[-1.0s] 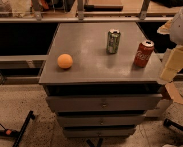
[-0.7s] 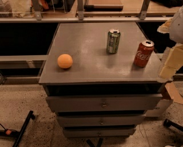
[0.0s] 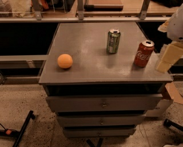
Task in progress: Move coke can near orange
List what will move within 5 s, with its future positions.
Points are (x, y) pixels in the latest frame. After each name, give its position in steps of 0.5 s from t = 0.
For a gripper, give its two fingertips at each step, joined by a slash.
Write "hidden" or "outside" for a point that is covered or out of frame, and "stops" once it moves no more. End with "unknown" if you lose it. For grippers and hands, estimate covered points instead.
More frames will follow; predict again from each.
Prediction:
red coke can: (144, 54) (144, 54) (144, 54) (143, 54) (143, 55) (143, 55) (143, 52) (142, 47) (139, 43) (129, 42) (117, 44)
robot gripper: (159, 71)/(158, 30) (146, 67)/(150, 35) (142, 65)/(148, 37) (141, 61)/(143, 41) (141, 56)/(141, 46) (141, 57)/(141, 47) (142, 53)/(141, 43) (141, 48)/(141, 38) (139, 44)/(138, 34) (129, 43)/(128, 33) (117, 46)/(118, 35)

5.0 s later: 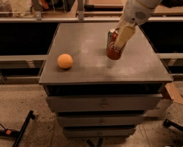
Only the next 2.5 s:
red coke can: (117, 44) (106, 48) (98, 51) (93, 52) (90, 52) (87, 51)
robot gripper: (117, 46)/(118, 35) (107, 50)/(107, 40) (98, 53)/(99, 42) (93, 53)/(94, 43) (90, 53)/(90, 43) (86, 53)/(87, 42)

